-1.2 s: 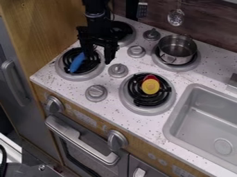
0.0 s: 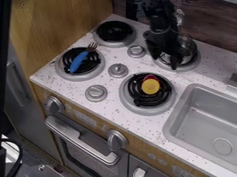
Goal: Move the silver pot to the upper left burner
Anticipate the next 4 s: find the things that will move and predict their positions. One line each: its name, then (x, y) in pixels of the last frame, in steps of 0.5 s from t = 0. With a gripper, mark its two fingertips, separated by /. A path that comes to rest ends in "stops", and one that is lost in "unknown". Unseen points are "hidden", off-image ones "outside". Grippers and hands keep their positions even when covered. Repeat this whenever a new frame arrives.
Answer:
silver pot: (177, 50) (177, 50) (177, 50) (177, 51) (176, 52) (156, 40) (133, 26) (121, 25) (118, 27)
black robot gripper: (155, 59)/(174, 69) (170, 54)/(190, 67) (179, 52)/(199, 68) (182, 57)/(194, 68) (185, 61)/(189, 64) (164, 48)/(168, 51) (139, 34)/(143, 37) (129, 32)/(132, 35) (125, 37)/(129, 40)

